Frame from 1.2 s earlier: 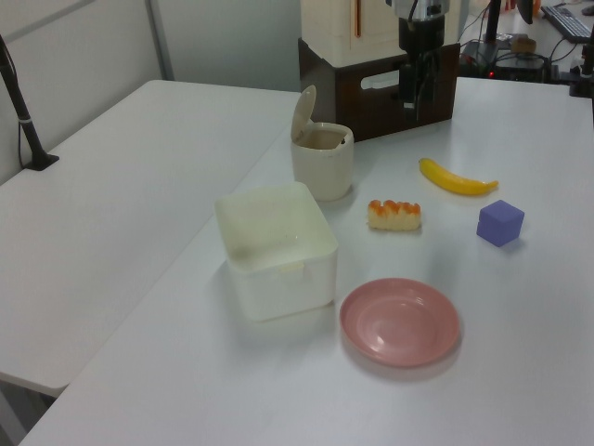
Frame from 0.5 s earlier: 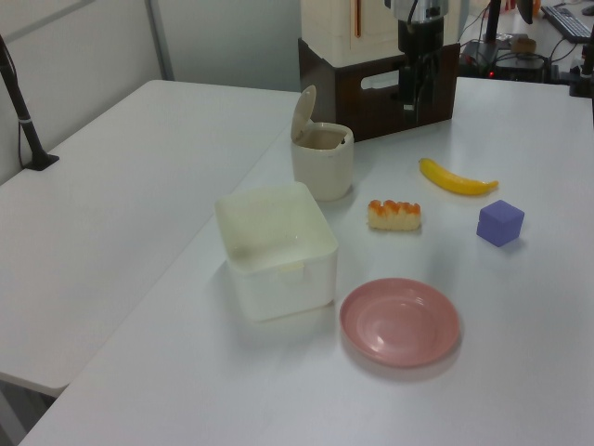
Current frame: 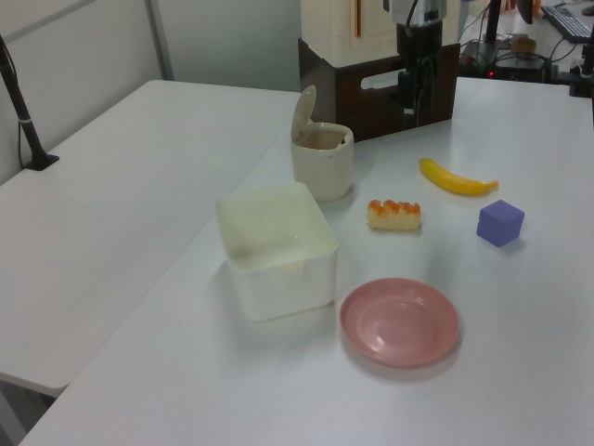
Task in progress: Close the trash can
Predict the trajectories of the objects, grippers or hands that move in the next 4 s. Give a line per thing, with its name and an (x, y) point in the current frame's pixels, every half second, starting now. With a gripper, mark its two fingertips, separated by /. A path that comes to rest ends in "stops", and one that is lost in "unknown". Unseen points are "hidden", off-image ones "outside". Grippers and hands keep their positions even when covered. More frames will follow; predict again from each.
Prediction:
cream trash can lid: (303, 113) (303, 113) (303, 113) (303, 113) (303, 113) (312, 119) (320, 135) stops
gripper: (424, 107)/(410, 124) (418, 120)/(414, 125) (356, 99)/(356, 99) (319, 64)/(319, 64) (304, 77)/(304, 77) (318, 103)/(317, 103) (327, 137)/(327, 138) (327, 139)/(327, 139) (356, 110)/(355, 111)

